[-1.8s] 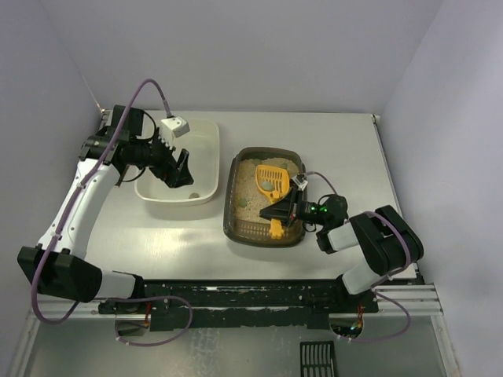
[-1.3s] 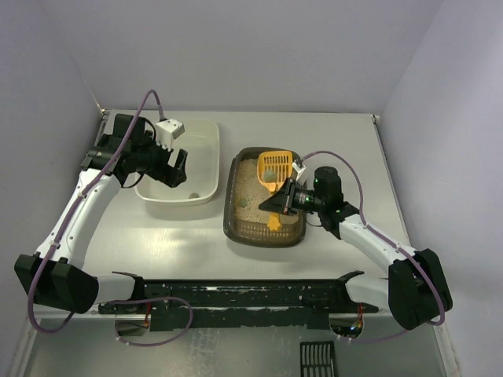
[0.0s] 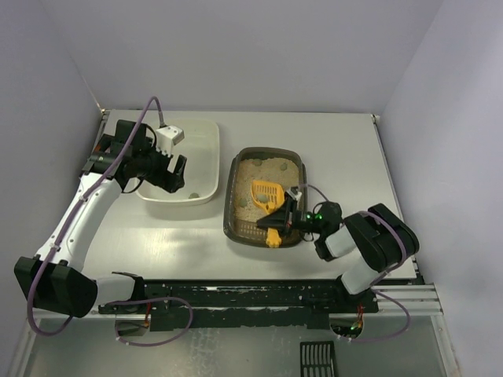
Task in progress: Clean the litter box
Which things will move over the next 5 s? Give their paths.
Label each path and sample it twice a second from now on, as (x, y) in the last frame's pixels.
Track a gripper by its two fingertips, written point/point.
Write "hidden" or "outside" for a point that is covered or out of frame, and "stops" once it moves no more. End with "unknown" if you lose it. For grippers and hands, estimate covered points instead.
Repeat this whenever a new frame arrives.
yellow litter scoop: (269, 204) (274, 207) (271, 204) (264, 194) (269, 203) (272, 198) (260, 174) (223, 152) (198, 160) (196, 165) (204, 167)
gray-green clump: (262, 199) (268, 199) (262, 194) (254, 182) (258, 192) (262, 187) (251, 164) (215, 144) hidden hidden (182, 193)
left gripper: (182, 186)/(186, 158) (180, 187)/(184, 160) (179, 188)/(183, 160) (179, 188)/(183, 160) (179, 188)/(183, 161) (179, 189)/(183, 162) (172, 178)/(170, 150) (162, 157)/(149, 127) (134, 145)/(126, 108) (121, 146)/(114, 106) (122, 147)/(116, 107)
right gripper: (256, 222)/(259, 226) (258, 231)/(261, 234) (256, 227)/(258, 231) (249, 219)/(251, 223) (253, 228)/(255, 231) (256, 223)/(258, 226) (246, 201)/(248, 204) (213, 180)/(216, 183) (198, 185)/(201, 186) (199, 195)/(202, 196) (206, 196)/(209, 196)

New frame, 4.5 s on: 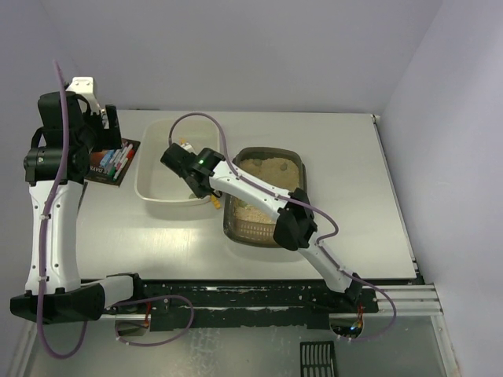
yellow litter scoop: (196, 166) (204, 167) (249, 187) (270, 200) (269, 200) (261, 203) (253, 207) (250, 207) stops
left gripper: (120, 146)/(114, 106) (122, 147)/(116, 108) (175, 187)/(182, 156) (205, 221)/(218, 193) (215, 227)/(227, 202) (222, 227)/(234, 202) (227, 226)/(239, 201) (230, 225)/(241, 200) (229, 224)/(240, 197) stops
right gripper: (200, 196)/(203, 196) (207, 196)/(210, 196) (253, 215)/(256, 215) (273, 229)/(277, 228) (271, 229)/(275, 228) (260, 227)/(264, 227) (250, 227)/(254, 227) (245, 228)/(249, 228) (240, 226)/(243, 228) stops

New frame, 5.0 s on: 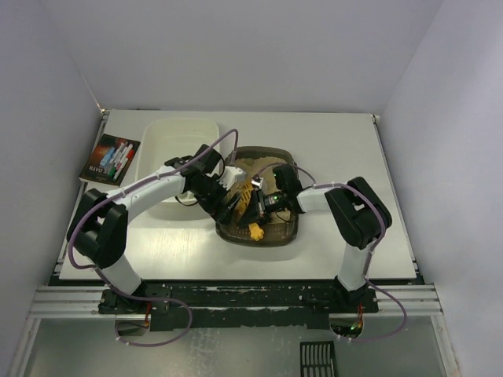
yellow litter scoop: (248, 205) (246, 203) (246, 202) (246, 201) (252, 201) (260, 199) (265, 199) (262, 196) (256, 192) (259, 199) (263, 201)
left gripper: (227, 223)/(239, 196) (239, 201)/(250, 173) (234, 204)/(241, 174) (228, 205)/(233, 174) (229, 202)/(232, 171) (231, 194)/(232, 162) (232, 184)/(230, 150) (231, 187)/(230, 153) (230, 187)/(229, 153) (223, 186)/(225, 154) (214, 185)/(219, 155)
right gripper: (237, 224)/(240, 225) (237, 225)/(240, 226) (238, 224)/(241, 225) (238, 222)/(241, 224) (243, 221)/(246, 224) (250, 220)/(252, 223) (255, 220)/(257, 223) (253, 217)/(255, 220) (247, 216)/(250, 219) (251, 225)/(254, 227) (253, 226)/(256, 228)

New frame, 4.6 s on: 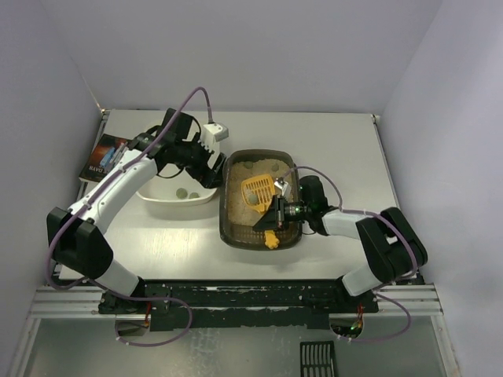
yellow litter scoop: (261, 202) (263, 200) (264, 193) (267, 192) (266, 197) (266, 187) (263, 199) (276, 195) (276, 177) (271, 189) (271, 197)
gray-green clump: (252, 199) (253, 195) (255, 186) (257, 186) (256, 189) (257, 178) (253, 191) (267, 182) (268, 165) (261, 179) (261, 187)
left gripper: (220, 186)/(224, 155) (212, 185)/(218, 155) (204, 185)/(210, 156) stops
right gripper: (253, 228)/(256, 230) (252, 225)/(255, 228) (253, 218)/(255, 221) (254, 218)/(257, 221) (253, 220)/(256, 223) (251, 213)/(253, 216) (251, 225)/(255, 228) (262, 213)/(264, 217) (259, 203)/(262, 206) (257, 213)/(259, 216) (258, 221)/(260, 224)

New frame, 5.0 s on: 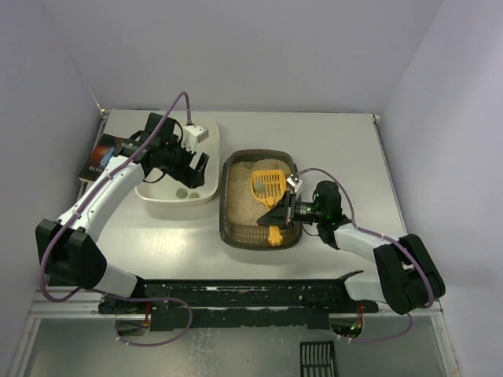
yellow litter scoop: (270, 196) (271, 190) (272, 183) (273, 176) (270, 181) (258, 160) (236, 154) (224, 157) (212, 160) (207, 157) (230, 143)
gray-green clump: (259, 186) (261, 181) (262, 175) (263, 170) (267, 176) (257, 155) (237, 148) hidden hidden (204, 179) (206, 178)
left gripper: (202, 184)/(207, 155) (198, 180)/(203, 151) (194, 177)/(198, 147) (190, 173)/(193, 143) (190, 172)/(191, 142) (179, 161)/(169, 129) (156, 143)/(133, 109) (142, 140)/(119, 105) (127, 137)/(105, 101) (132, 130)/(112, 96) (143, 118)/(123, 85)
right gripper: (257, 221)/(259, 224) (258, 215)/(260, 219) (258, 210)/(260, 213) (259, 205)/(261, 208) (256, 203)/(258, 207) (244, 187)/(246, 190) (227, 181)/(230, 183) (219, 186)/(222, 187) (212, 190)/(215, 190) (211, 189)/(214, 188) (230, 173)/(234, 174)

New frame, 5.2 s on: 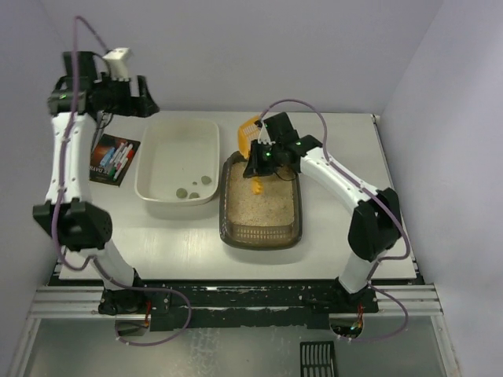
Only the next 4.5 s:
yellow litter scoop: (251, 146) (250, 166) (254, 175) (258, 184) (255, 182) (252, 181) (251, 180) (251, 181) (252, 181) (253, 176)
left gripper: (159, 110)/(144, 76) (216, 126)/(216, 93) (232, 136)/(233, 106) (248, 147)/(250, 118) (250, 148)/(252, 120) (252, 148)/(253, 120) stops
right gripper: (243, 175)/(246, 177) (238, 195)/(241, 197) (240, 198)/(244, 201) (242, 201)/(246, 204) (238, 197)/(242, 201) (236, 194)/(239, 198) stops

